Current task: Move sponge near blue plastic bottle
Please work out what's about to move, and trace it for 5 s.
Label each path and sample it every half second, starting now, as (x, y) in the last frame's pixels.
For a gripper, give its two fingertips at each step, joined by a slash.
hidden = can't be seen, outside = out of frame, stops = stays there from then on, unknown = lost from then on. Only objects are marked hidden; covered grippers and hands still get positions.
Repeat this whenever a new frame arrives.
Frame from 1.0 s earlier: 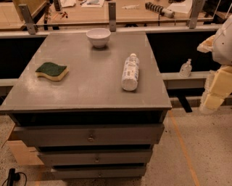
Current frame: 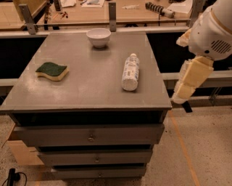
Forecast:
robot gripper: (177, 101)/(177, 90) (145, 90)/(145, 81) (113, 80)/(113, 71) (99, 75)/(100, 66) (80, 71)/(82, 64) (73, 74)/(74, 66) (65, 76)/(67, 68) (56, 74)/(58, 66) (47, 74)/(50, 66) (45, 79)/(49, 70) (48, 77)/(51, 70)

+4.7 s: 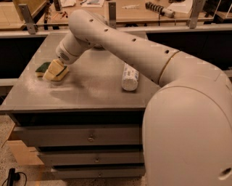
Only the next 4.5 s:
green and yellow sponge: (52, 72) (53, 69) (66, 63) (83, 56) (96, 55) (104, 56) (110, 58) (110, 61) (110, 65) (110, 68)
robot gripper: (46, 79)/(49, 70) (50, 76)/(52, 69) (63, 70)/(64, 65) (80, 64)/(82, 58) (92, 63)/(93, 57) (100, 64)/(101, 59) (106, 65)/(107, 60) (103, 66)/(104, 60) (101, 67)/(102, 60) (99, 68)/(100, 61)

